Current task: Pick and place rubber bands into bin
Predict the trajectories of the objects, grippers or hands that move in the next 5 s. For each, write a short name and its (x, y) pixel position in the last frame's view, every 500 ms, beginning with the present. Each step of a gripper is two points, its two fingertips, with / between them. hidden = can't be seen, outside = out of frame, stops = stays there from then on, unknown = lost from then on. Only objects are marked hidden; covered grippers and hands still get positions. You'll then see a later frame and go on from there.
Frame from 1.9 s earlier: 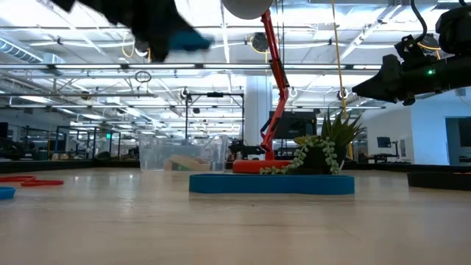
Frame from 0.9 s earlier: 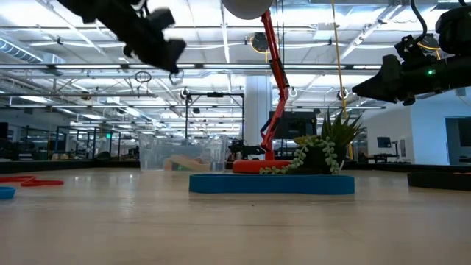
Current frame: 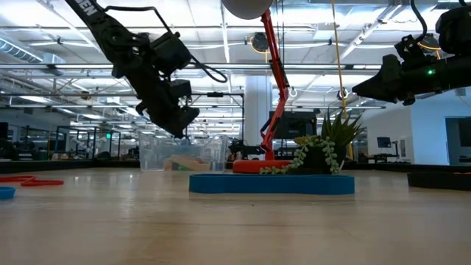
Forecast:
small blue rubber band: (185, 143) (184, 150) stops
robot's left gripper: (182, 136)/(183, 136) (183, 148)/(183, 148) (182, 149)/(185, 151) (181, 149)/(186, 152) (189, 104)/(196, 104) (132, 96)/(130, 88) (61, 135)/(51, 133) (31, 161)/(16, 163) (21, 186)/(6, 189) (21, 188)/(10, 190) (23, 186)/(23, 186)

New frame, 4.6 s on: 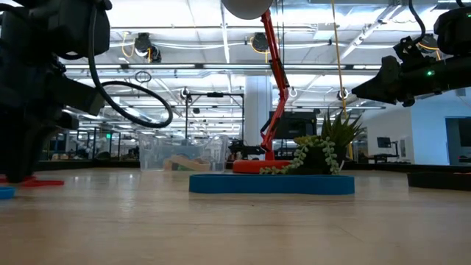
red rubber band: (27, 181) (30, 181) (133, 52) (165, 15) (174, 72) (184, 130) (191, 154) (194, 157) stops
robot's left gripper: (20, 188)/(12, 190) (34, 177)/(34, 177) (139, 51)/(139, 51) (168, 1)/(168, 1) (186, 70)/(186, 70) (186, 131)/(186, 131) (188, 144)/(189, 145) (189, 144)/(192, 145) (187, 116)/(194, 118) (169, 77)/(170, 69) (133, 50)/(128, 31)

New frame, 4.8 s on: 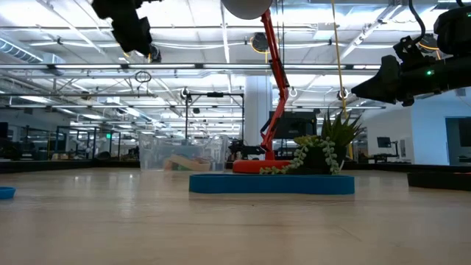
blue rubber band: (4, 193) (4, 193) (4, 193) (4, 194) (6, 194) (19, 175) (76, 100) (135, 94) (171, 108) (181, 144) (187, 151)
robot's left gripper: (148, 56)/(142, 41) (96, 67)/(86, 47) (10, 153)/outside outside outside outside (117, 71)/(117, 71) (175, 56)/(175, 56) (176, 100)/(176, 100) (186, 140)/(187, 140) (190, 141)/(192, 141)

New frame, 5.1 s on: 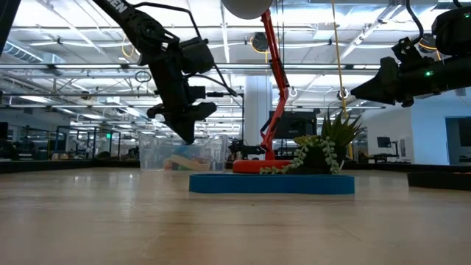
robot's left gripper: (190, 141)/(192, 141) (188, 142)/(190, 143) (185, 139)/(195, 141) (176, 93)/(188, 92) (159, 71)/(166, 59) (147, 73)/(151, 60) (148, 70)/(150, 55) (148, 72)/(150, 57) (146, 77)/(149, 63) stops
robot's right gripper: (353, 95)/(357, 97) (353, 95)/(357, 97) (353, 95)/(357, 96) (354, 101)/(358, 102) (351, 100)/(353, 102) (343, 80)/(342, 83) (410, 121)/(407, 122) (454, 151)/(454, 150) outside outside (458, 168)/(458, 168)

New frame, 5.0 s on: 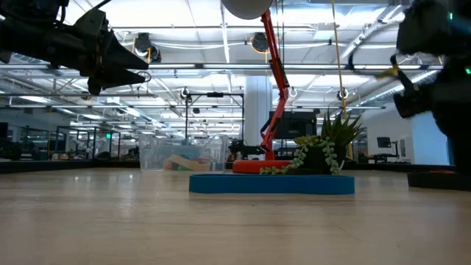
orange rubber band: (453, 173) (391, 130) (328, 87) (269, 56) (231, 73) (210, 100) (208, 128) (208, 134) (202, 160) stops
robot's right gripper: (458, 168)/(458, 168) (366, 110)/(366, 110) (310, 43)/(310, 43) (263, 53)/(263, 53) (225, 69)/(225, 69) (205, 94)/(205, 94) (208, 125)/(208, 125) (208, 129)/(210, 128) (204, 123)/(210, 122) (253, 123)/(252, 120) (300, 124)/(295, 121)

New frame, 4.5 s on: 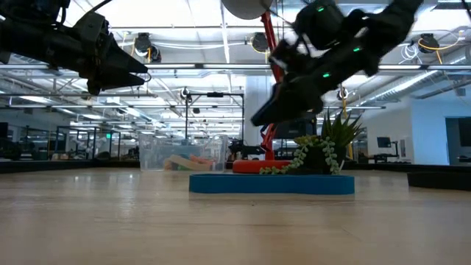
black rubber band: (306, 174) (306, 174) (306, 174) (306, 174) (305, 174) (299, 156) (286, 84) (284, 54) (242, 72) (214, 105) (214, 130)
robot's right gripper: (253, 123)/(252, 120) (300, 124)/(295, 121) (304, 125)/(302, 125) (307, 167)/(303, 164) (308, 184)/(307, 182) (307, 173)/(306, 173) (283, 75)/(283, 75) (283, 48)/(283, 48) (231, 75)/(231, 75) (212, 110)/(212, 110) (213, 130)/(214, 130)

